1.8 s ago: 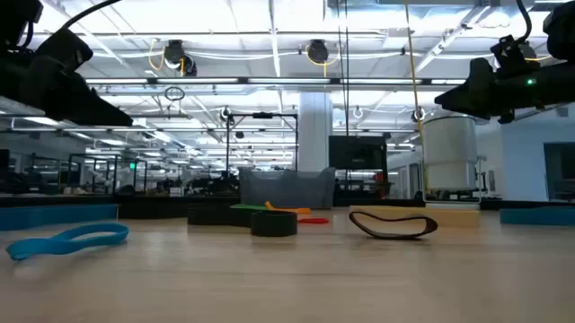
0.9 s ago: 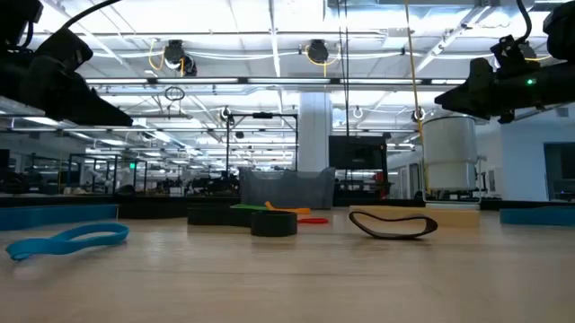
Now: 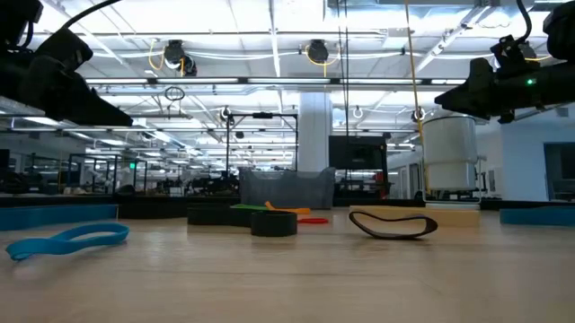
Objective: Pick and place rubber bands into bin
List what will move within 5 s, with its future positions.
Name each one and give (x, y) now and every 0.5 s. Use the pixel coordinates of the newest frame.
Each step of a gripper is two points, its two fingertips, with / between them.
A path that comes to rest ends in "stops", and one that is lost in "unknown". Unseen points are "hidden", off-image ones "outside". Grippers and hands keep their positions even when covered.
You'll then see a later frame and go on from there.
robot's left gripper: (133, 124)/(130, 120) (133, 124)/(130, 120) (133, 124)/(130, 120) (133, 123)/(130, 120) (133, 123)/(130, 120) (145, 82)/(140, 74) (196, 54)/(192, 46) (237, 126)/(238, 128) (263, 168)/(266, 173) (261, 176)/(268, 180) (256, 199)/(266, 203)

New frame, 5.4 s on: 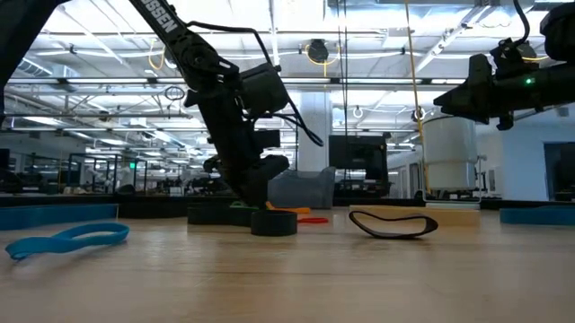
green rubber band: (251, 208) (251, 208) (251, 208) (251, 207) (257, 146) (263, 97) (274, 96) (278, 125) (279, 175) stops
robot's left gripper: (255, 207)/(266, 210) (252, 206)/(264, 210) (251, 206)/(260, 210) (255, 208)/(256, 209) (256, 184)/(256, 184) (273, 59)/(273, 59) (282, 58)/(283, 57) (289, 125)/(289, 125) (285, 168)/(285, 168) (284, 173)/(284, 173) (288, 172)/(289, 171)

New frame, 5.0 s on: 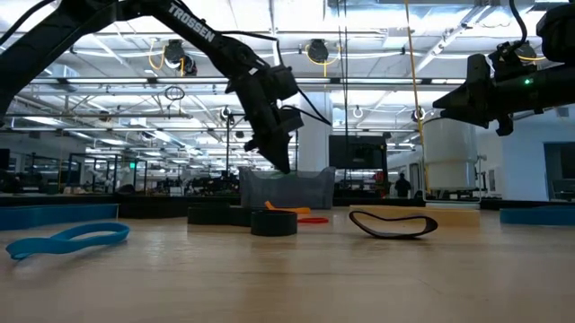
green rubber band: (282, 179) (281, 190) (280, 202) stops
robot's left gripper: (288, 172)/(289, 171) (287, 171)/(289, 171) (286, 169)/(291, 169) (297, 63)/(299, 60) (281, 52)/(281, 47) (286, 130)/(286, 129) (288, 168)/(285, 169) (306, 161)/(305, 163) (307, 182)/(308, 186) (301, 203)/(304, 205) (297, 212)/(298, 213)

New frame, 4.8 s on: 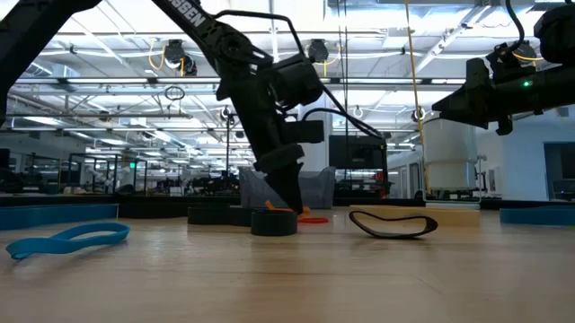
orange rubber band: (287, 210) (288, 211) (290, 196) (279, 49) (272, 72) (281, 150) (284, 182) (285, 191) (285, 198) stops
robot's left gripper: (296, 211)/(299, 213) (303, 211)/(304, 211) (303, 177)/(303, 177) (290, 31)/(290, 31) (285, 59)/(285, 59) (294, 145)/(294, 145) (292, 178)/(293, 178) (291, 177)/(293, 177) (290, 177)/(294, 178) (285, 92)/(291, 89) (237, 30)/(237, 20)

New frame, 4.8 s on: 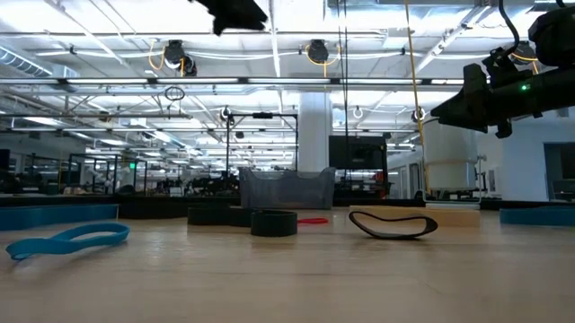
black rubber band: (177, 210) (177, 210) (177, 210) (177, 210) (177, 210) (177, 210) (177, 210) (179, 210) (221, 156) (233, 46) (258, 64)
robot's left gripper: (262, 26)/(264, 18) (212, 74)/(212, 66) (198, 153)/(200, 149) (199, 199)/(201, 199) (198, 214)/(201, 215) (198, 215)/(202, 216) (198, 215)/(202, 216) (200, 216)/(200, 216) (237, 150)/(237, 150) (256, 9)/(256, 9) (271, 44)/(271, 44)

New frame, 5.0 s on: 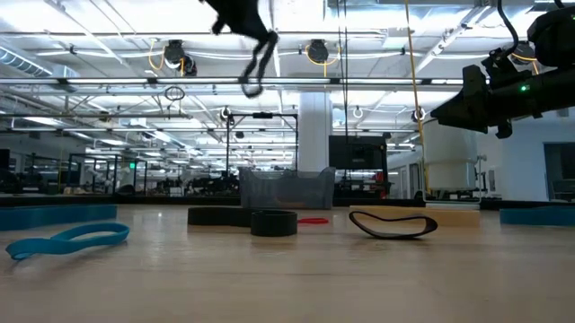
black rubber band: (258, 64) (285, 143) (289, 177) (289, 180) (288, 188) (287, 197) stops
robot's left gripper: (271, 44)/(271, 44) (291, 137)/(291, 137) (289, 174)/(290, 174) (289, 171)/(290, 172) (290, 171)/(290, 172) (287, 171)/(293, 172) (294, 118)/(301, 116) (259, 17)/(264, 10) (214, 18)/(220, 9) (181, 65)/(186, 55) (170, 83)/(174, 73)
robot's right gripper: (434, 122)/(441, 126) (434, 122)/(441, 126) (434, 122)/(441, 126) (434, 122)/(441, 126) (434, 122)/(441, 127) (434, 122)/(441, 126) (434, 122)/(441, 127) (434, 123)/(441, 127) (434, 122)/(440, 127) (434, 122)/(440, 127) (429, 107)/(432, 110)

